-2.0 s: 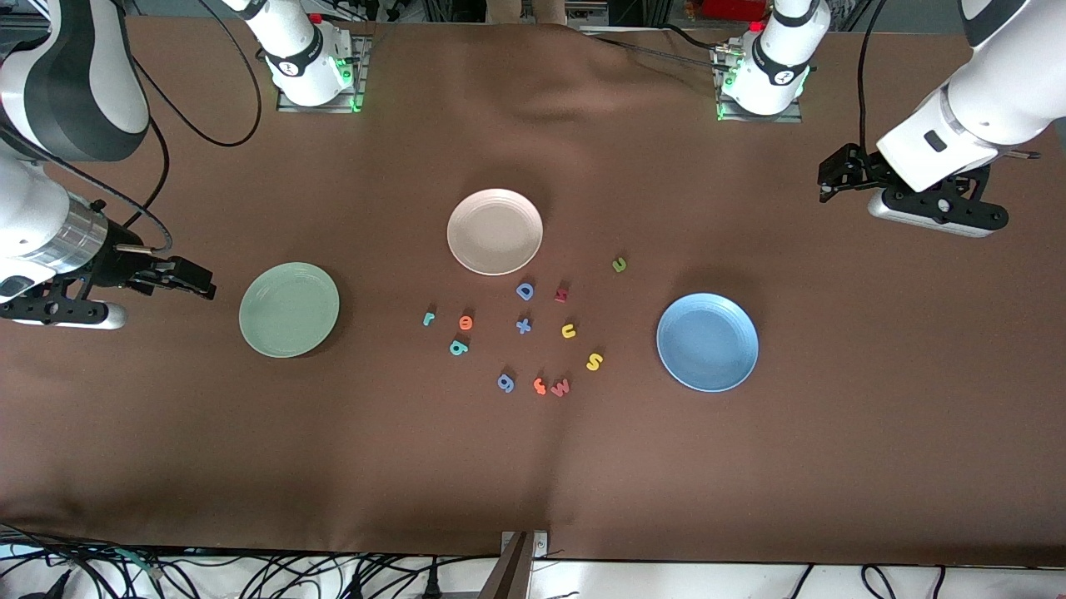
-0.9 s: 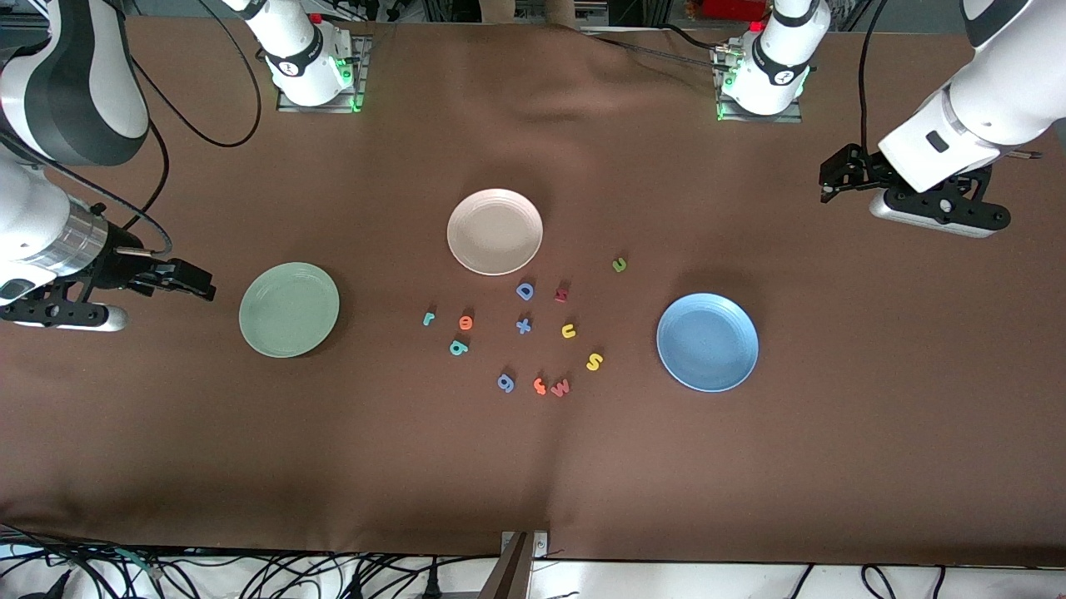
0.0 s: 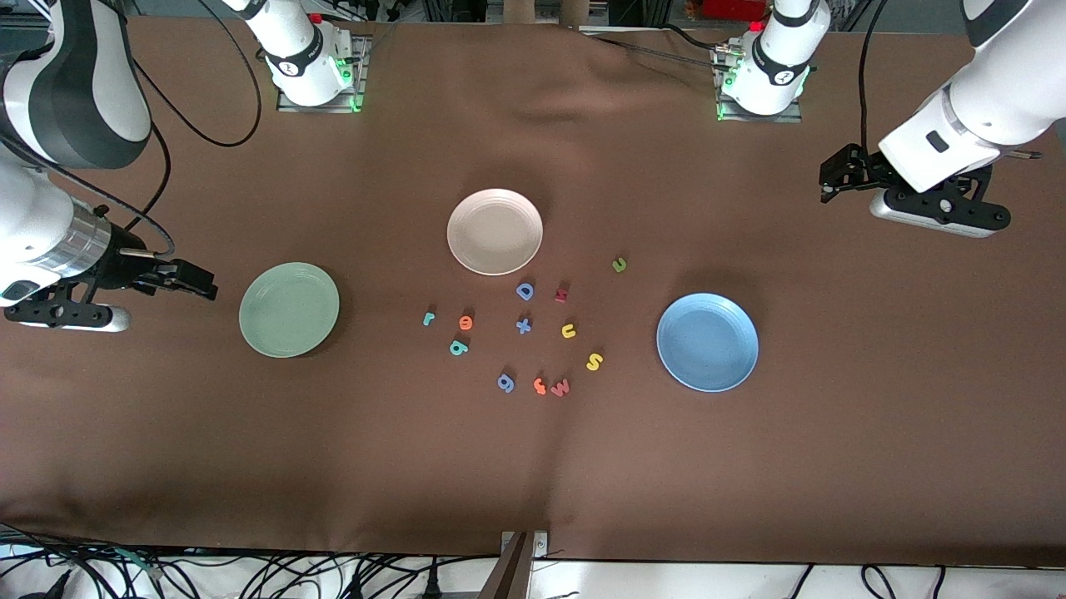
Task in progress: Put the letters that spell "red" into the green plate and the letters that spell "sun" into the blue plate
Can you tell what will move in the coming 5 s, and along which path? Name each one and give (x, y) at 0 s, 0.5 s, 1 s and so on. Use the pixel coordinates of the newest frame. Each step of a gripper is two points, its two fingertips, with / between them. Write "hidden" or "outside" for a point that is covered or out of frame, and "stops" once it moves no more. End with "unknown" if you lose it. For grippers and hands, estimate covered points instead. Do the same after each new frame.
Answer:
robot's left gripper: (823, 197)/(888, 210) (823, 197)/(889, 210) (823, 197)/(889, 211) (823, 197)/(889, 211) (823, 197)/(889, 211) (823, 197)/(889, 211) (823, 197)/(889, 211) (823, 197)/(889, 211) (823, 197)/(888, 211) (802, 215)/(863, 230) (673, 286)/(723, 307)

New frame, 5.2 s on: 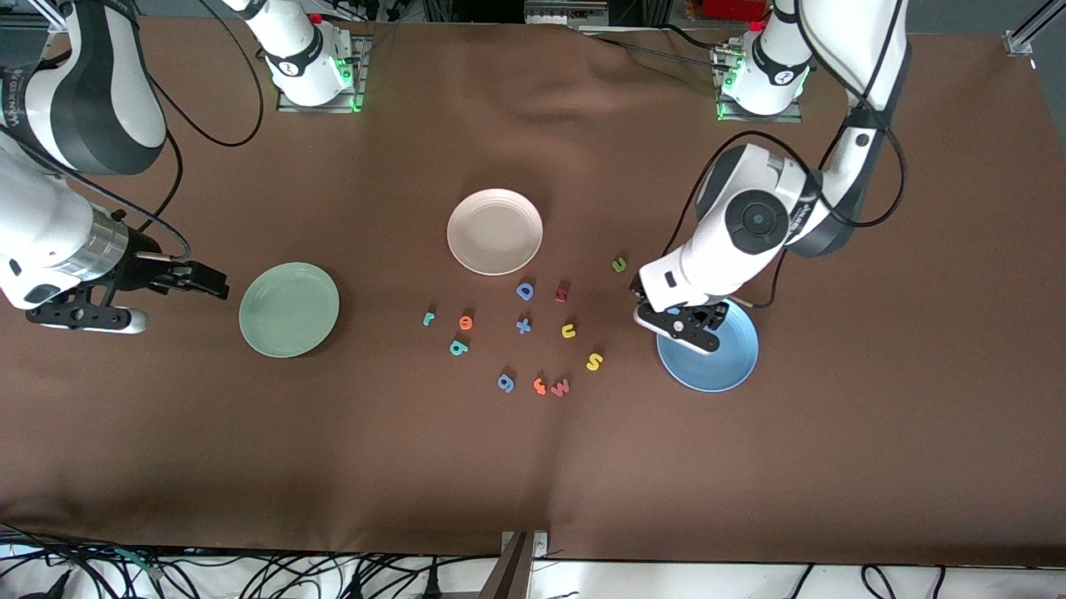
yellow letter s: (595, 361) (595, 361) hidden hidden hidden hidden hidden hidden hidden (695, 349) (695, 349)
robot's left gripper: (640, 301)/(686, 323) (590, 346)/(631, 369) (577, 354)/(615, 376) (578, 360)/(600, 373) (580, 362)/(591, 369) (591, 360)/(603, 367) (651, 350)/(663, 356) (692, 347)/(706, 356) (657, 331)/(694, 356) (584, 311)/(627, 328) (561, 319)/(605, 327)
robot's right gripper: (171, 289)/(225, 294) (248, 297)/(298, 307) (336, 308)/(381, 322) (392, 302)/(433, 317) (407, 305)/(445, 319) (412, 307)/(442, 319) (409, 309)/(438, 320) (413, 311)/(437, 320) (416, 312)/(436, 320) (418, 315)/(435, 321) (423, 317)/(431, 320)

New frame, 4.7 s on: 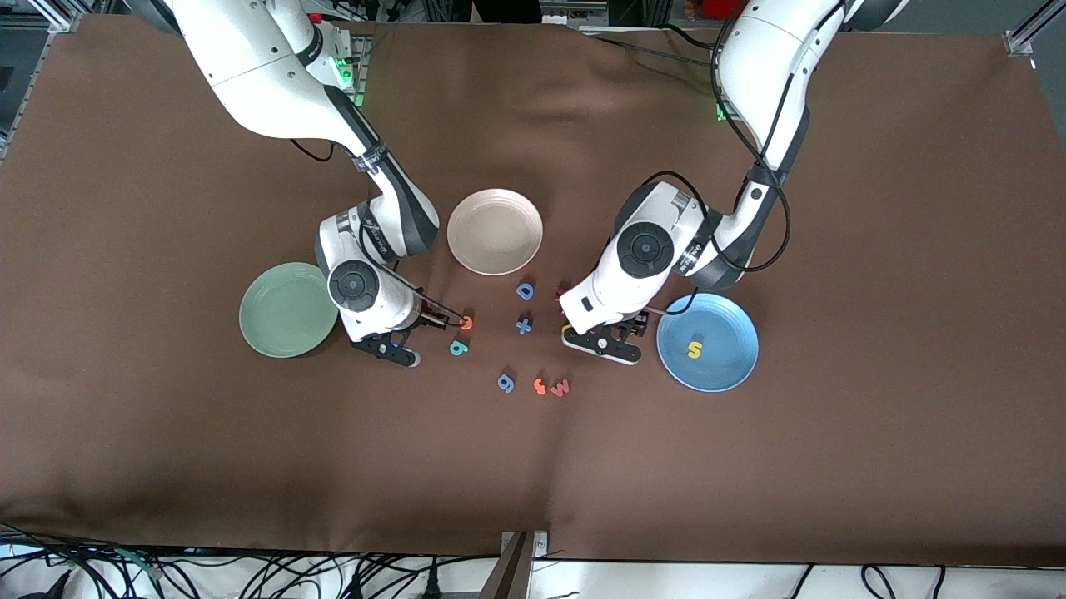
yellow letter u: (568, 331) hidden hidden hidden hidden hidden hidden hidden hidden hidden (688, 313)
robot's left gripper: (573, 318)/(617, 331) (555, 318)/(599, 326) (551, 328)/(593, 338) (553, 328)/(587, 337) (560, 332)/(574, 336) (571, 335)/(585, 339) (635, 340)/(651, 344) (692, 344)/(707, 349) (686, 314)/(705, 321) (677, 305)/(721, 321) (627, 273)/(671, 284)
robot's right gripper: (420, 316)/(434, 320) (423, 317)/(431, 320) (390, 319)/(398, 322) (292, 309)/(300, 311) (277, 306)/(285, 307) (281, 304)/(290, 306) (270, 304)/(299, 309) (268, 314)/(310, 321) (334, 323)/(376, 335) (405, 342)/(443, 358) (440, 343)/(475, 357)

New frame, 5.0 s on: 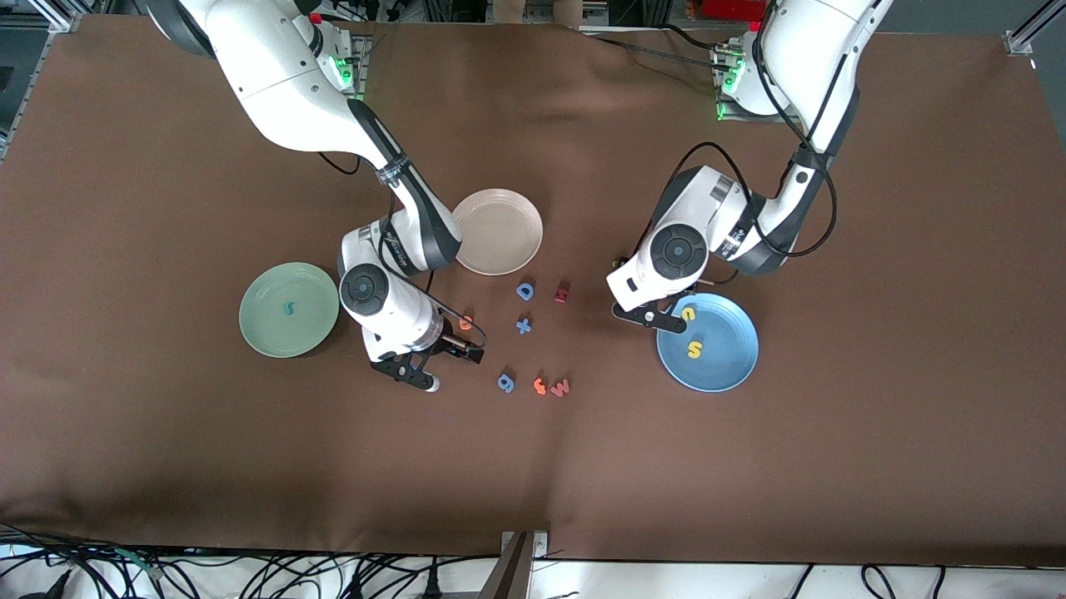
green letter n: (618, 263) hidden hidden hidden hidden hidden hidden hidden hidden hidden (720, 338)
robot's left gripper: (630, 275)/(674, 286) (602, 262)/(645, 264) (598, 270)/(634, 266) (597, 270)/(632, 264) (605, 267)/(621, 265) (610, 264)/(623, 262) (633, 267)/(647, 265) (693, 308)/(709, 309) (712, 330)/(727, 333) (714, 340)/(755, 349) (710, 337)/(763, 349)
robot's right gripper: (438, 344)/(474, 357) (443, 346)/(470, 355) (444, 347)/(468, 354) (445, 349)/(468, 356) (454, 353)/(467, 357) (459, 355)/(459, 355) (429, 355)/(429, 355) (341, 347)/(341, 347) (283, 321)/(283, 321) (267, 316)/(267, 316) (252, 312)/(270, 312)

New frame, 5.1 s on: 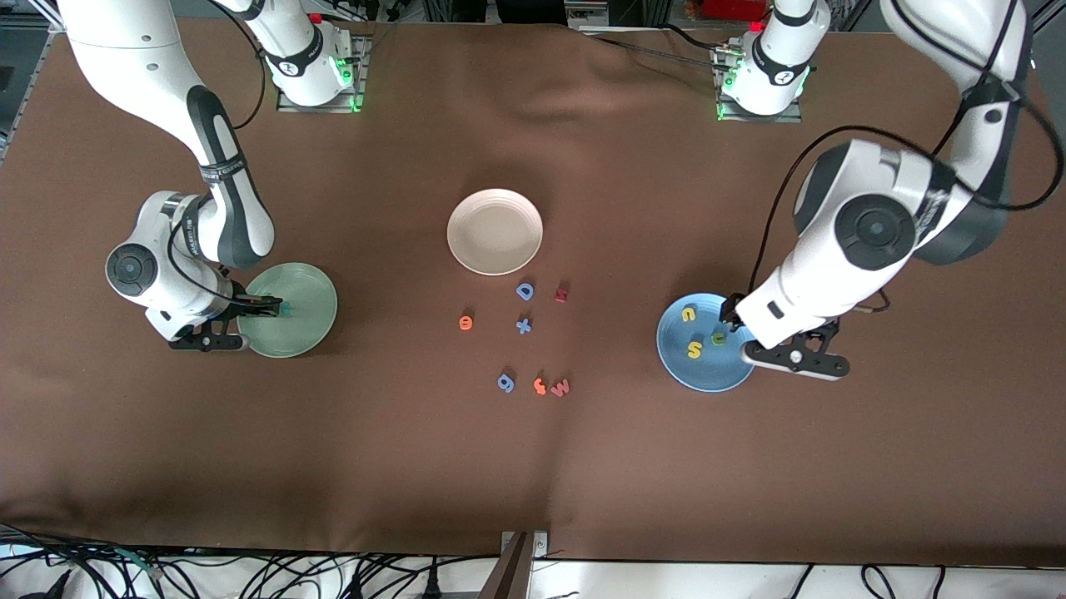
robot's left gripper: (730, 328)/(787, 339) (813, 246)/(879, 262) (850, 234)/(919, 251) (851, 244)/(918, 259) (854, 232)/(921, 248) (878, 225)/(947, 239) (879, 222)/(947, 236) (884, 214)/(954, 228) stops
robot's right gripper: (248, 311)/(273, 312) (236, 317)/(274, 317) (293, 315)/(331, 320) (385, 317)/(421, 325) (439, 318)/(474, 324) (449, 320)/(482, 325) (458, 322)/(477, 325) (458, 324)/(472, 326) (404, 327)/(419, 330) (316, 319)/(332, 321) (291, 309)/(306, 311)

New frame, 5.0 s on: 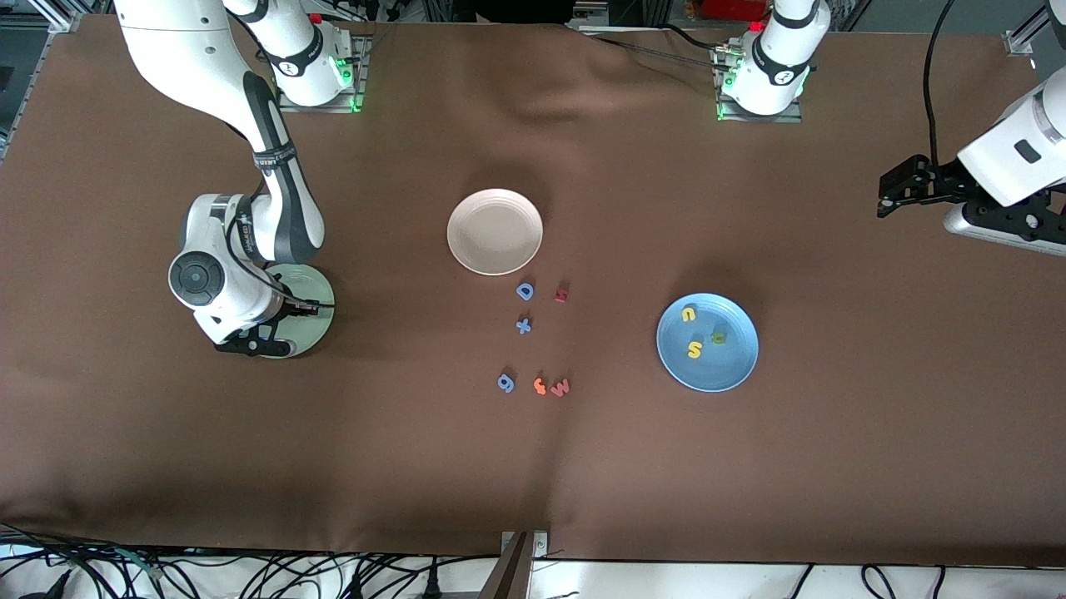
robot's left gripper: (880, 211)/(951, 226) (882, 210)/(952, 225) (882, 210)/(953, 225) (888, 210)/(959, 224) (889, 210)/(961, 224) (900, 212)/(971, 225) stops
robot's right gripper: (291, 310)/(306, 311) (288, 304)/(303, 306) (282, 303)/(311, 306) (256, 307)/(301, 312) (212, 304)/(262, 310) (165, 291)/(221, 297) (141, 281)/(198, 288) (140, 284)/(198, 289) (127, 284)/(188, 285) stops

